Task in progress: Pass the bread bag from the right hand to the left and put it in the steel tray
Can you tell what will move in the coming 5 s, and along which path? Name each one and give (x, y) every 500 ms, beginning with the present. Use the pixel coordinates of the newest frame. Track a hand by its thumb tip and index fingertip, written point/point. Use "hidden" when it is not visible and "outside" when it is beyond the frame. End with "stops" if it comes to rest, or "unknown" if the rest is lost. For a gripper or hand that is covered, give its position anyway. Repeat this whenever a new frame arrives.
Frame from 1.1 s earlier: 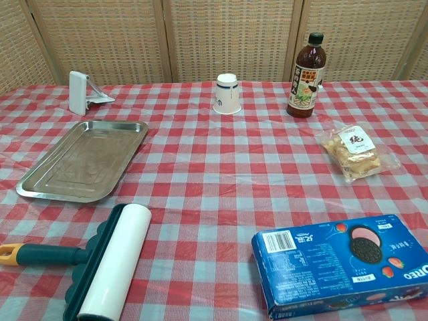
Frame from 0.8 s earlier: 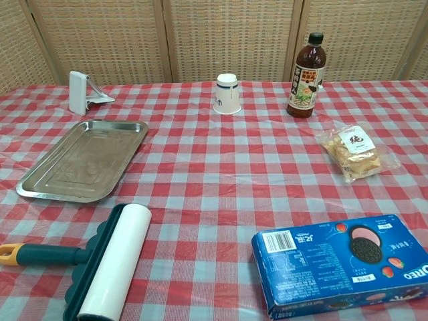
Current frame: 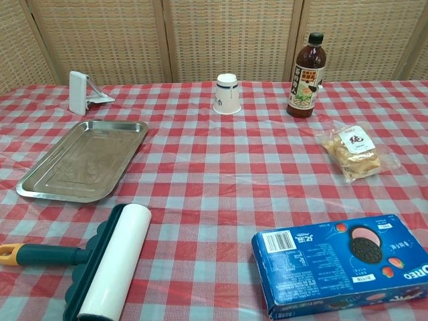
clear bread bag with white label: (356, 152) (356, 152) (356, 152) (354, 152) (341, 149) (297, 125) (235, 116) (220, 146) (217, 152) stops
right robot hand: outside (427, 144)/(405, 80) (405, 170)/(364, 116) (381, 172)/(349, 125) (357, 162)/(337, 121) (314, 140)/(295, 92) (250, 126)/(233, 81) (233, 140)/(207, 89) (286, 130)/(253, 70) (422, 144)/(391, 65) outside

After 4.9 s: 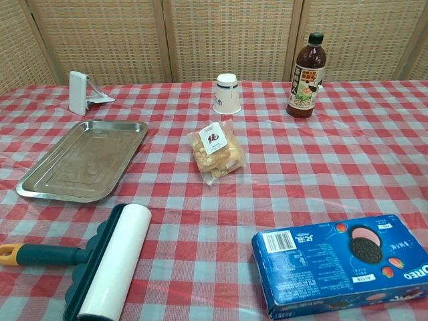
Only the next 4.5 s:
clear bread bag with white label: (217, 152) (217, 152) (217, 152) (217, 152) (219, 153) (220, 148) (186, 111) (116, 114) (89, 142) (83, 154)
left robot hand: outside (18, 146)/(53, 73) (124, 144)/(160, 90) (183, 157)/(208, 104) (213, 169)/(234, 119) (220, 158)/(233, 127) (189, 119)/(198, 91) (118, 122)/(126, 93) (81, 142)/(100, 94) (65, 142)/(86, 79)

